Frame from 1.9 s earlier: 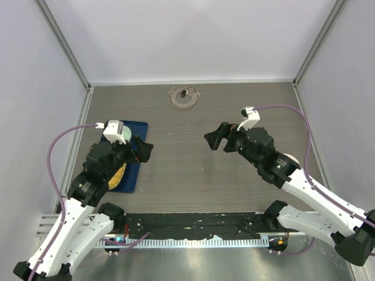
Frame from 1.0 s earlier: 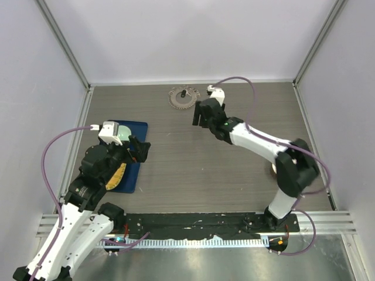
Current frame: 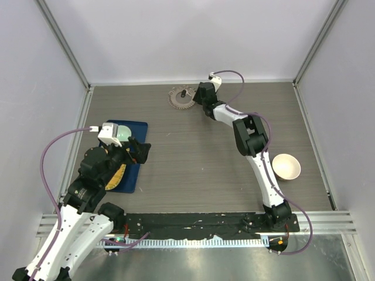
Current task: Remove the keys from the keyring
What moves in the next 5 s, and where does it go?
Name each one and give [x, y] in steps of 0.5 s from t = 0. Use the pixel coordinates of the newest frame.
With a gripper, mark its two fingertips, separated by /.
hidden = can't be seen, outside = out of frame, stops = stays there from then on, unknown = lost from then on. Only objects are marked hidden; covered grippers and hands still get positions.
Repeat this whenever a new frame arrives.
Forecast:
large metal keyring disc with small loops: [183, 98] [183, 98] [187, 103] [199, 129] [196, 161] [195, 163] [195, 163] [195, 163] [201, 160] [208, 155] [203, 160]
black-headed key: [184, 93] [184, 93] [191, 98] hidden hidden hidden hidden hidden hidden [198, 135] [195, 136]
key with black and white tag: hidden hidden hidden hidden hidden [216, 173] [216, 173] [216, 173] [207, 165] [197, 156] [193, 151]
robot's left gripper: [130, 142]/[150, 143] [129, 144]/[149, 144] [129, 144]/[148, 144] [130, 144]/[149, 144] [130, 144]/[149, 144] [130, 144]/[149, 144] [131, 144]/[150, 144] [131, 144]/[150, 144] [136, 144]/[155, 147] [156, 141]/[172, 150] [169, 136]/[182, 152]
robot's right gripper: [196, 96]/[204, 98] [193, 97]/[198, 100] [196, 104]/[196, 104] [209, 138]/[209, 138] [189, 168]/[194, 168] [202, 159]/[210, 155] [203, 168]/[209, 164] [207, 168]/[209, 166] [207, 151]/[207, 151] [202, 139]/[202, 139] [198, 140]/[198, 139]

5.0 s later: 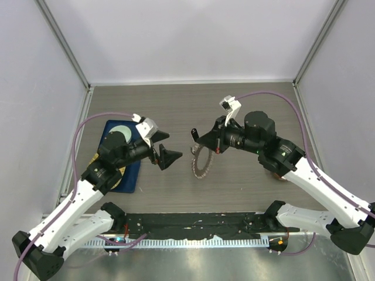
large metal keyring disc with small loops: [203, 160] [195, 159] [200, 166] [198, 167] [193, 170] [191, 166] [180, 153] stops
black-headed key: [195, 136] [196, 142] [195, 145] [192, 147] [190, 152] [190, 150] [190, 147] [189, 147] [189, 146] stops
key with black and white tag: [193, 150] [194, 163] [197, 166] [193, 167] [190, 173] [194, 165] [193, 148] [192, 146] [192, 146] [191, 145] hidden
robot's left gripper: [169, 135]/[182, 153] [171, 135]/[180, 156] [181, 139]/[186, 162] [184, 146]/[187, 167] [187, 151]/[187, 169] [186, 160]/[186, 165] [178, 147]/[180, 151] [175, 145]/[177, 149] stops
robot's right gripper: [198, 140]/[198, 140] [199, 145]/[199, 145] [197, 147]/[197, 147] [193, 150]/[193, 149] [192, 155]/[192, 155] [194, 149]/[195, 148] [199, 148]/[203, 142] [204, 150]/[209, 144] [201, 151]/[205, 145] [196, 150]/[199, 145] [189, 147]/[192, 143]

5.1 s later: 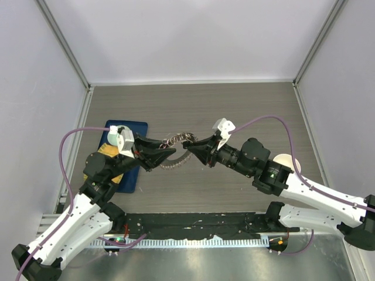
large metal keyring disc with small loops: [179, 151] [178, 151] [178, 151] [177, 151] [176, 151] [185, 147] [196, 153] [184, 174] [191, 178] stops
black-headed key: [186, 145] [186, 145] [186, 145] [184, 146] [184, 146] [192, 148] [199, 159] [191, 176] [195, 183] [191, 181] [188, 181]
robot's left gripper: [173, 143]/[175, 148] [173, 143]/[175, 148] [173, 143]/[175, 148] [173, 144]/[175, 149] [173, 145]/[175, 150] [170, 147]/[172, 151] [165, 143]/[173, 159] [181, 148]/[182, 167] [187, 153]/[186, 169] [189, 154]/[187, 169] [192, 158]/[190, 170]
robot's right gripper: [189, 147]/[192, 143] [191, 146]/[194, 143] [190, 147]/[193, 143] [187, 143]/[190, 140] [184, 143]/[188, 138] [194, 138]/[194, 138] [203, 140]/[203, 139] [200, 164]/[200, 164] [199, 167]/[199, 167] [198, 166]/[198, 166] [196, 166]/[196, 165]

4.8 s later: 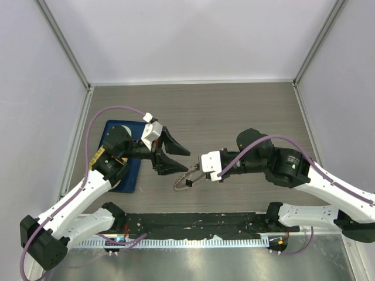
large metal keyring disc with small loops: [190, 178] [191, 175] [192, 172] [192, 167] [191, 169] [191, 173] [192, 170] [191, 174] [191, 173] [189, 168] [187, 166]
black-headed key: [189, 183] [187, 179] [186, 176] [185, 175] [191, 177] [193, 180] [196, 177] [193, 175] [192, 174] [193, 171] [196, 170]
robot's left gripper: [190, 154]/[188, 168] [192, 163]/[190, 171] [192, 166]/[191, 167] [189, 164]/[189, 164] [188, 158]/[188, 163] [188, 151]/[188, 166] [193, 159]/[192, 168] [193, 164]/[193, 164] [190, 160]/[190, 160] [189, 157]/[189, 157] [189, 156]/[189, 156]
robot's right gripper: [196, 166]/[196, 166] [194, 164]/[194, 164] [194, 164]/[194, 163] [196, 161]/[196, 161] [197, 159]/[197, 159] [196, 159]/[196, 159] [196, 160]/[196, 159] [195, 160]/[195, 159] [196, 157]/[196, 157] [194, 158]/[194, 158] [192, 157]/[192, 157]

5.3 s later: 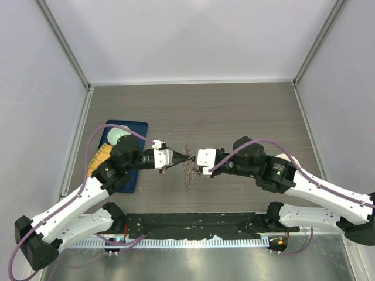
large metal keyring disc with small loops: [187, 166] [188, 167] [187, 164] [188, 163] [189, 164] [192, 163] [191, 162] [187, 156] stops
black-headed key: [197, 170] [193, 170] [195, 167] [193, 165] [194, 165] [193, 164] [196, 163] [188, 162] [187, 160] [188, 158] [189, 161]
key with black and white tag: hidden hidden hidden hidden hidden [195, 160] [196, 157] [191, 154] stops
robot's left gripper: [189, 157]/[189, 157] [189, 156]/[189, 156] [188, 153]/[188, 153] [187, 151]/[187, 151] [189, 152]/[189, 152] [192, 151]/[192, 152] [188, 145]/[188, 145] stops
robot's right gripper: [193, 158]/[193, 158] [193, 158]/[193, 157] [194, 158]/[194, 158] [193, 156]/[193, 156] [193, 159]/[194, 156] [203, 154]/[207, 145] [205, 121]/[209, 116] [199, 139]/[200, 136] [194, 140]/[194, 138] [189, 149]/[189, 148] [193, 147]/[194, 143]

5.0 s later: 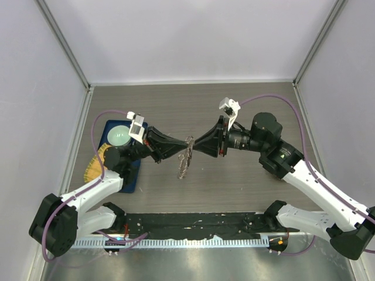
large metal keyring disc with small loops: [186, 157] [187, 158] [185, 155] [185, 154] [184, 154] [182, 153] [185, 153] [192, 159] [198, 164] stops
black-headed key: [189, 161] [190, 162] [189, 159] [189, 158] [188, 157] [186, 157] [188, 157] [198, 162] [206, 167] [202, 167] [202, 166]
key with black and white tag: [190, 154] [191, 154] [190, 153] [190, 152] [189, 152] [188, 152] [190, 151] [198, 153] [204, 156] stops
robot's left gripper: [187, 143]/[187, 143] [187, 144]/[187, 144] [185, 141]/[185, 141] [184, 140]/[184, 140] [184, 140]/[184, 140] [184, 139]/[184, 139] [182, 139]/[182, 141] [177, 135]/[180, 149] [189, 151]/[191, 159] [192, 151]/[194, 158] [196, 150]/[197, 158]
robot's right gripper: [193, 146]/[195, 142] [191, 144]/[193, 140] [190, 146]/[190, 146] [190, 145]/[191, 142] [189, 143]/[191, 140] [186, 142]/[186, 142] [185, 142]/[185, 142] [198, 147]/[198, 147] [200, 149]/[200, 149] [198, 148]/[198, 147] [196, 148]/[196, 148]

